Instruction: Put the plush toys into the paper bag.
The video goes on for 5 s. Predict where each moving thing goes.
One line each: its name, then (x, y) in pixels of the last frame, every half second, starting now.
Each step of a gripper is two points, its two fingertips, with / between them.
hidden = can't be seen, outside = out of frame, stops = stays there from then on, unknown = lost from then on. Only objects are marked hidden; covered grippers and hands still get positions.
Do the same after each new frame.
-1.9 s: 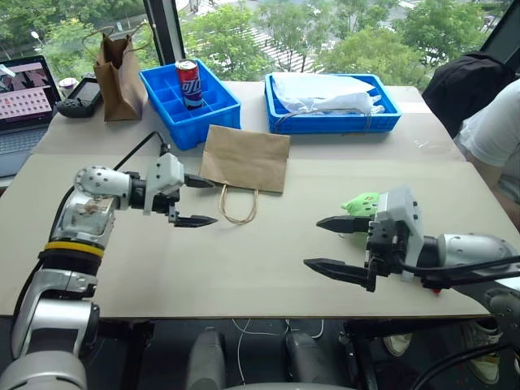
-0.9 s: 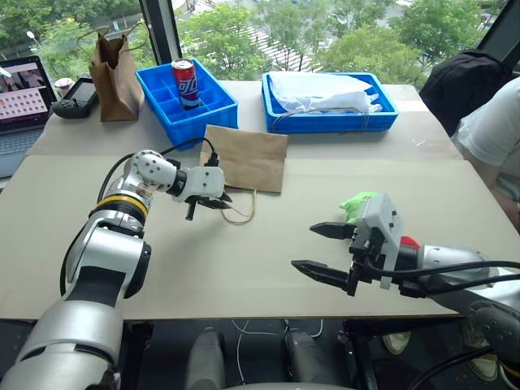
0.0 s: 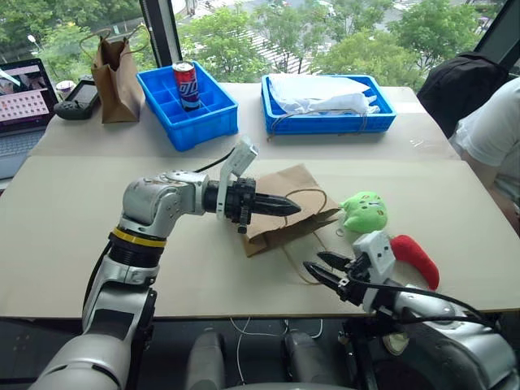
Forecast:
brown paper bag: (288, 210) (288, 212) (284, 211) (283, 207) (283, 192) (284, 198) (282, 200) (284, 200) (284, 201) (289, 206) (289, 208)
green plush toy: (364, 213) (367, 214) (368, 214) (369, 214) (369, 215) (368, 216) (380, 176) (341, 184) (299, 201) (297, 211) (297, 214)
left gripper: (301, 210)/(298, 206) (308, 202)/(306, 200) (305, 172)/(302, 171) (289, 136)/(287, 134) (293, 127)/(291, 125) (299, 144)/(297, 142) (308, 148)/(305, 147) (314, 147)/(311, 145) (318, 146)/(315, 145) (319, 149)/(317, 147) (323, 151)/(320, 150)
right gripper: (303, 262)/(317, 253) (293, 240)/(298, 237) (291, 233)/(296, 230) (294, 234)/(299, 230) (316, 220)/(331, 212) (351, 216)/(363, 209) (377, 176)/(384, 171) (336, 184)/(343, 178) (294, 202)/(300, 194) (329, 228)/(342, 217) (393, 260)/(413, 250)

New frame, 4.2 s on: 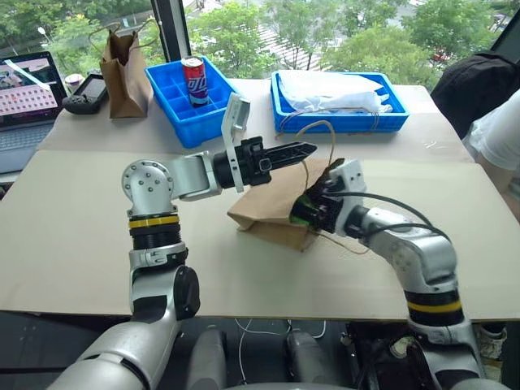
brown paper bag: (289, 205) (289, 207) (289, 208) (293, 206) (295, 206) (293, 206) (293, 206) (274, 202) (262, 221) (264, 225) (287, 212)
green plush toy: (297, 210) (297, 212) (297, 214) (300, 213) (302, 214) (300, 213) (301, 213) (279, 202) hidden hidden hidden
red chili plush toy: hidden hidden (415, 255) (414, 257) (415, 258) (391, 244) (340, 215) (305, 189) hidden hidden (317, 200)
left gripper: (317, 147)/(314, 145) (320, 150)/(318, 148) (323, 151)/(321, 149) (321, 146)/(319, 144) (322, 146)/(319, 144) (323, 146)/(321, 145) (323, 145)/(321, 143) (325, 145)/(323, 143) (324, 146)/(321, 144) (332, 145)/(330, 143) (347, 142)/(344, 141)
right gripper: (291, 209)/(300, 197) (355, 241)/(371, 230) (403, 250)/(420, 242) (397, 207)/(405, 204) (399, 234)/(417, 225) (380, 247)/(403, 233) (338, 220)/(347, 210) (301, 194)/(310, 184) (285, 199)/(291, 190) (288, 208)/(295, 200) (309, 206)/(317, 197)

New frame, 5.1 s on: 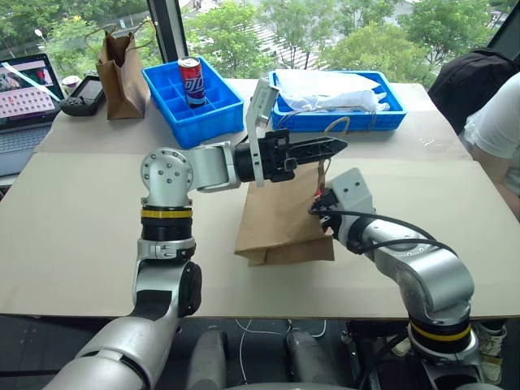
brown paper bag: (284, 215) (271, 224) (272, 231) (285, 233) (281, 234) (280, 233) (279, 232) (266, 209) (257, 180) (268, 175) (275, 181)
green plush toy: hidden hidden hidden hidden hidden hidden hidden hidden (269, 174) (274, 179) (281, 186)
red chili plush toy: (314, 202) hidden hidden hidden hidden hidden hidden hidden (272, 155) (279, 157) (285, 163)
left gripper: (348, 145)/(345, 143) (342, 152)/(340, 151) (340, 159)/(338, 158) (343, 163)/(340, 162) (341, 165)/(338, 163) (335, 164)/(333, 162) (330, 163)/(328, 161) (290, 130)/(288, 128) (249, 96)/(247, 94) (244, 96)/(242, 95) (241, 109)/(236, 107)
right gripper: (305, 208)/(314, 199) (297, 208)/(305, 200) (311, 208)/(327, 199) (340, 213)/(359, 205) (341, 227)/(343, 220) (339, 242)/(337, 224) (334, 224)/(334, 210) (315, 159)/(318, 154) (299, 114)/(303, 111) (305, 125)/(309, 122) (307, 128)/(313, 125)

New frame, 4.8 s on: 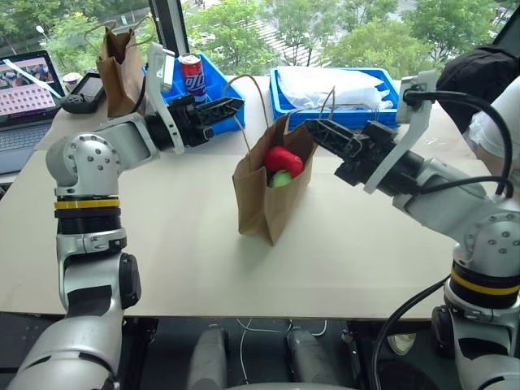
brown paper bag: (274, 180) (277, 183) (280, 185) (277, 186) (277, 186) (278, 186) (281, 184) (283, 182) (287, 195) (282, 212) (277, 230)
green plush toy: (279, 184) (283, 189) (287, 194) (284, 194) (284, 194) (283, 193) hidden hidden hidden hidden hidden
red chili plush toy: (284, 162) (288, 166) (292, 170) (289, 170) (289, 170) (287, 171) hidden hidden hidden hidden hidden
left gripper: (245, 102)/(242, 100) (235, 120)/(227, 117) (225, 139)/(211, 133) (219, 176)/(207, 163) (237, 211)/(225, 186) (261, 202)/(242, 178) (254, 188)/(243, 175) (248, 175)/(245, 172) (244, 185)/(241, 182) (234, 195)/(231, 191) (225, 214)/(221, 192)
right gripper: (305, 123)/(309, 120) (311, 135)/(320, 131) (316, 148)/(331, 142) (341, 192)/(360, 180) (318, 219)/(328, 208) (292, 200)/(296, 197) (307, 215)/(311, 212) (323, 230)/(327, 227) (352, 238)/(357, 236) (366, 243)/(370, 241) (364, 243)/(368, 241)

